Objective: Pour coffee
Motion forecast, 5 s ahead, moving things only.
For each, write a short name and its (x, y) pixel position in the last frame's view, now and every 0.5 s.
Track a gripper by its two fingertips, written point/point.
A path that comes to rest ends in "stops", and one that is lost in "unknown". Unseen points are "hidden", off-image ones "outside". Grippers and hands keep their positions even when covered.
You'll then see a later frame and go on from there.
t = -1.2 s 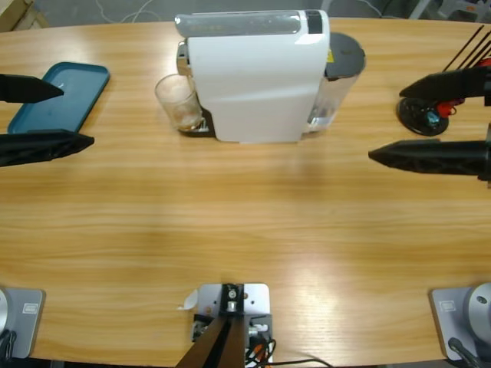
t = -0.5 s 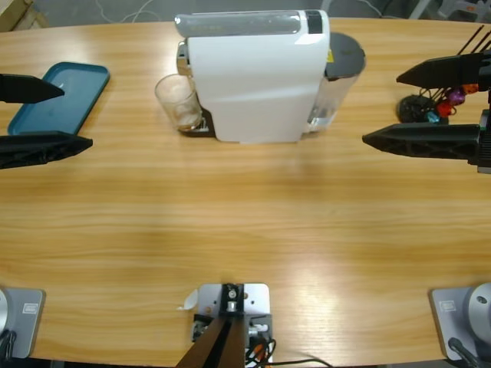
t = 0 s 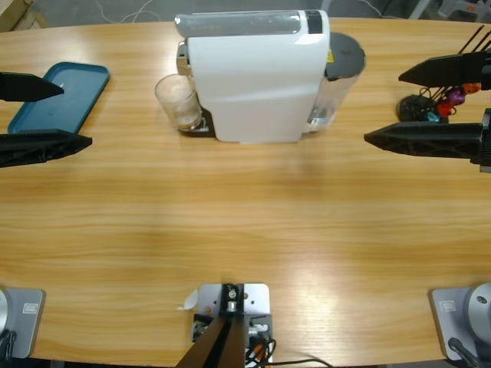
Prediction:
left gripper: (93, 141)/(64, 91) (93, 141)/(64, 91) (93, 141)/(64, 92) (91, 141)/(63, 92) (90, 139)/(61, 90) (88, 130)/(55, 85) (100, 124)/(65, 85) (148, 123)/(114, 88) (168, 119)/(136, 86) (185, 116)/(157, 85) (196, 114)/(169, 86)
right gripper: (364, 136)/(398, 78) (363, 143)/(397, 84) (365, 145)/(399, 87) (368, 144)/(402, 85) (370, 145)/(405, 85) (370, 150)/(403, 91) (367, 152)/(401, 94) (357, 156)/(390, 101) (354, 163)/(386, 110) (352, 170)/(383, 118) (351, 171)/(381, 120)

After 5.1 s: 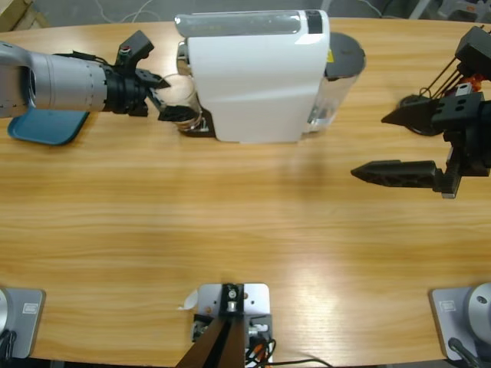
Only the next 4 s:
clear glass cup: (179, 101) (180, 103) (162, 98) (118, 91) (81, 88) (51, 86) stops
left gripper: (198, 114)/(171, 86) (197, 112)/(175, 89) (179, 105)/(156, 84) (135, 94)/(109, 77) (98, 88)/(73, 73) (68, 82)/(44, 70) (66, 80)/(43, 70) (36, 66)/(0, 51) (17, 114)/(0, 77)
right gripper: (351, 172)/(381, 120) (350, 172)/(381, 121) (350, 173)/(381, 122) (348, 172)/(379, 122) (339, 169)/(369, 120) (334, 168)/(364, 120) (341, 176)/(371, 127) (348, 177)/(377, 124) (367, 168)/(402, 104)

